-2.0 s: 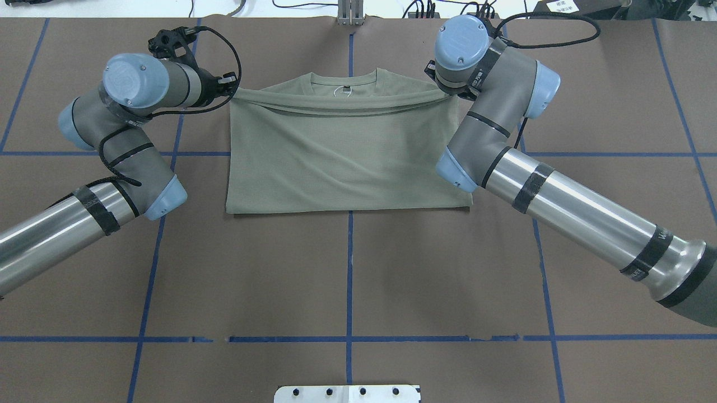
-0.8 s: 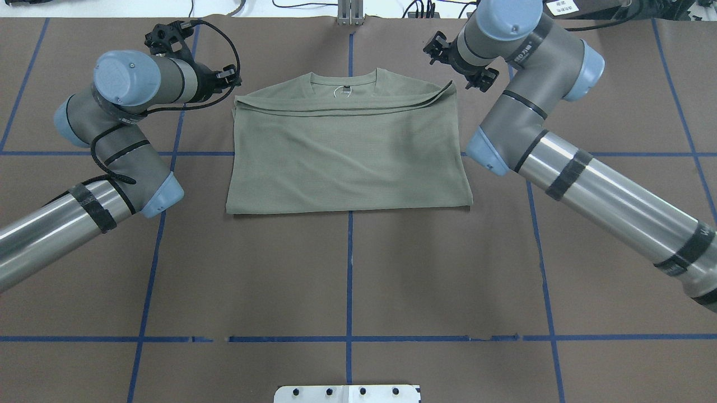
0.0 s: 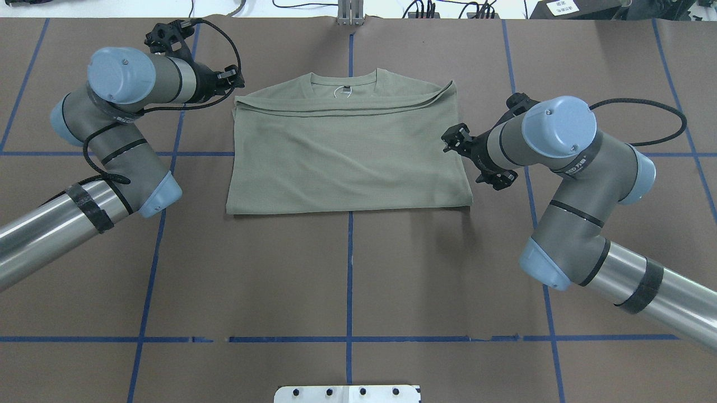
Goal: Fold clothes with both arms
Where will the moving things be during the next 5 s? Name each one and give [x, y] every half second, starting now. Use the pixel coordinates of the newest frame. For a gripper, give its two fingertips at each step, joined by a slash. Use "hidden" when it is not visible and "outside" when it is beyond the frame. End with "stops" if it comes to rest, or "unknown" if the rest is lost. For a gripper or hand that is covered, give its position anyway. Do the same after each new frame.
olive green t-shirt: [347, 148] [347, 148] [347, 148] [347, 148] [347, 148] [347, 148] [352, 152] [378, 175] [395, 217] [413, 259] [421, 280]
robot's left gripper: [224, 89]/[242, 83] [222, 91]/[239, 84] [222, 91]/[239, 85] [221, 91]/[239, 85] [221, 91]/[239, 85] [221, 91]/[239, 85] [223, 90]/[240, 83] [233, 86]/[250, 79] [241, 107]/[261, 96] [255, 142]/[281, 126] [249, 176]/[279, 150]
robot's right gripper: [447, 149]/[477, 177] [442, 175]/[471, 202] [443, 181]/[468, 204] [448, 181]/[470, 201] [454, 182]/[476, 203] [462, 190]/[467, 195] [476, 199]/[477, 200] [491, 242]/[492, 243] [488, 334]/[489, 335] outside outside

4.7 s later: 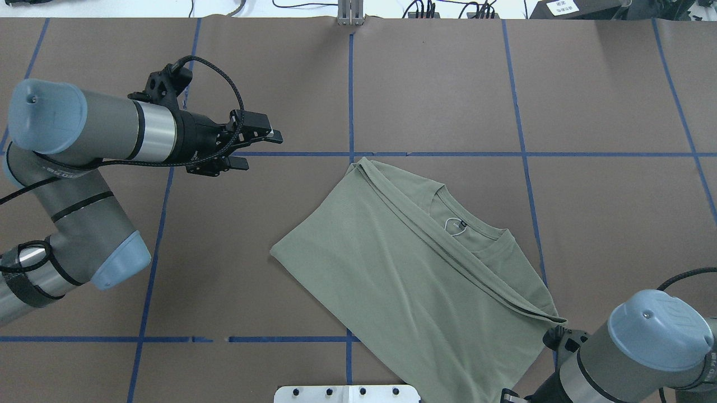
olive green t-shirt: [421, 280] [421, 280] [421, 280] [421, 280] [421, 280] [421, 280] [400, 261] [359, 219] [347, 200] stops
robot's left gripper: [249, 162]/[280, 138] [256, 199]/[287, 172] [264, 247]/[297, 224] [266, 261]/[296, 242] [264, 256]/[288, 241] [273, 249]/[278, 246] [266, 211]/[267, 211] [264, 103]/[265, 102] [282, 70]/[285, 69] [268, 87]/[289, 75] [244, 116]/[265, 104]
robot's right gripper: outside [492, 358]/[538, 391] [490, 238]/[527, 277] [487, 205]/[521, 244] [484, 202]/[518, 241] [483, 202]/[517, 240] [481, 201]/[514, 239] [479, 199]/[512, 237] [475, 197]/[509, 236] [453, 189]/[487, 227] [414, 217]/[455, 237]

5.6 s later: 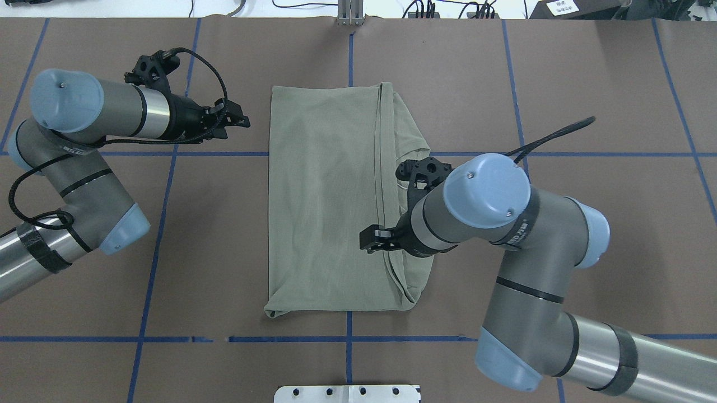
robot's right gripper: [366, 258]/[409, 252] [371, 272]/[412, 257] [379, 284]/[418, 268] [388, 283]/[427, 266] [423, 275]/[461, 257] [436, 282]/[477, 264] [394, 266]/[439, 264] [381, 239]/[423, 236] [384, 221]/[424, 216] [415, 206]/[454, 199] [436, 199]/[477, 190]

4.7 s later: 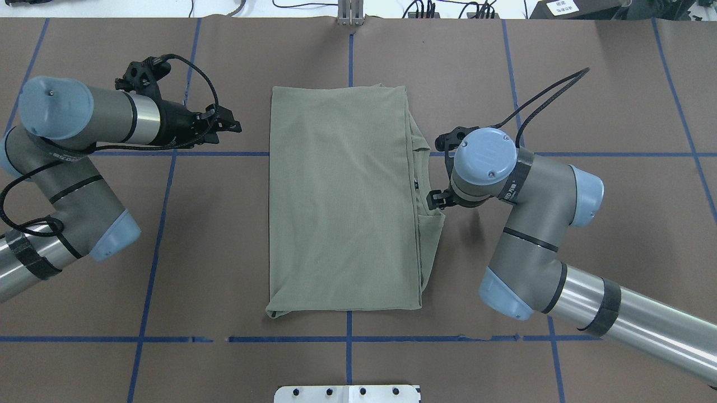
robot's left gripper: [219, 138]/[239, 127] [220, 136]/[241, 126] [222, 135]/[243, 124] [225, 134]/[246, 123] [227, 132]/[248, 122] [227, 133]/[248, 122] [226, 133]/[247, 122] [226, 132]/[246, 121] [225, 131]/[245, 121] [224, 132]/[245, 121] [238, 154]/[258, 138]
robot's right gripper: [440, 205]/[479, 196] [422, 190]/[463, 185] [395, 201]/[436, 214] [398, 241]/[432, 267] [407, 265]/[438, 293] [406, 276]/[435, 301] [403, 285]/[430, 309] [410, 291]/[423, 302] [416, 292]/[417, 293] [418, 287]/[419, 288] [428, 294]/[429, 295]

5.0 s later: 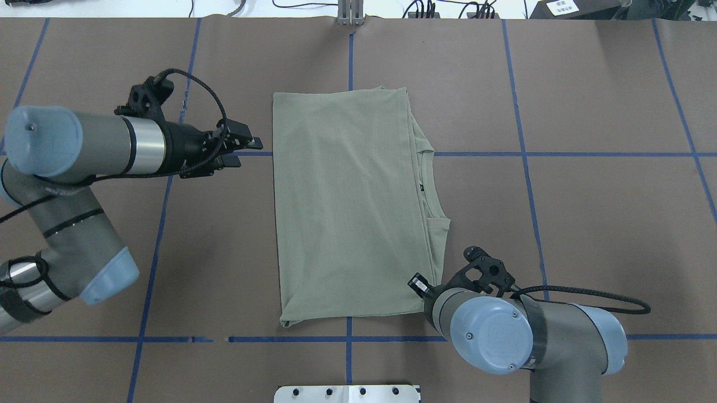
olive green t-shirt: [354, 208] [359, 215] [360, 217] [360, 218] [361, 218] [361, 218] [361, 218] [361, 218] [361, 218] [361, 222] [364, 231]
robot's left gripper: [239, 158]/[259, 142] [263, 234]/[284, 217] [270, 297]/[293, 280] [274, 323]/[296, 308] [277, 340]/[296, 329] [288, 343]/[297, 337] [293, 325]/[294, 325] [292, 332]/[296, 329] [285, 334]/[299, 325] [287, 333]/[298, 326] [295, 330]/[296, 330]
robot's right gripper: [428, 295]/[429, 297] [437, 310]/[438, 311] stops

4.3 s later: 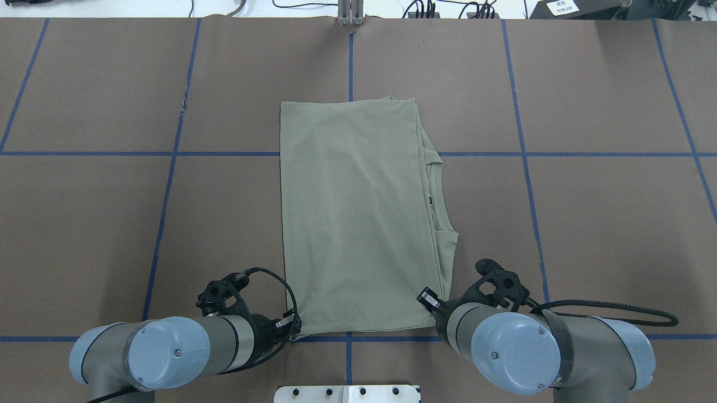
olive green t-shirt: [361, 218] [363, 228] [365, 237] [367, 247] [368, 232] [368, 216] [369, 203] [367, 201] [366, 199] stops
robot's left gripper: [284, 333]/[299, 324] [294, 331]/[295, 330] [288, 334]/[289, 333] [275, 338]/[277, 337] [283, 288]/[285, 287] [281, 184]/[282, 183] [285, 160]/[286, 160] [285, 156]/[287, 156] [285, 146]/[286, 146] [289, 138]/[291, 138] [278, 125]/[281, 124]
robot's right gripper: [436, 310]/[437, 312] [435, 310]/[437, 312] [432, 314]/[433, 316] [434, 338]/[436, 340] [444, 301]/[446, 302] [434, 212]/[436, 214] [429, 174]/[430, 175] [421, 156]/[423, 158] [422, 149]/[423, 150] [415, 142]/[416, 143] [420, 132]/[424, 135]

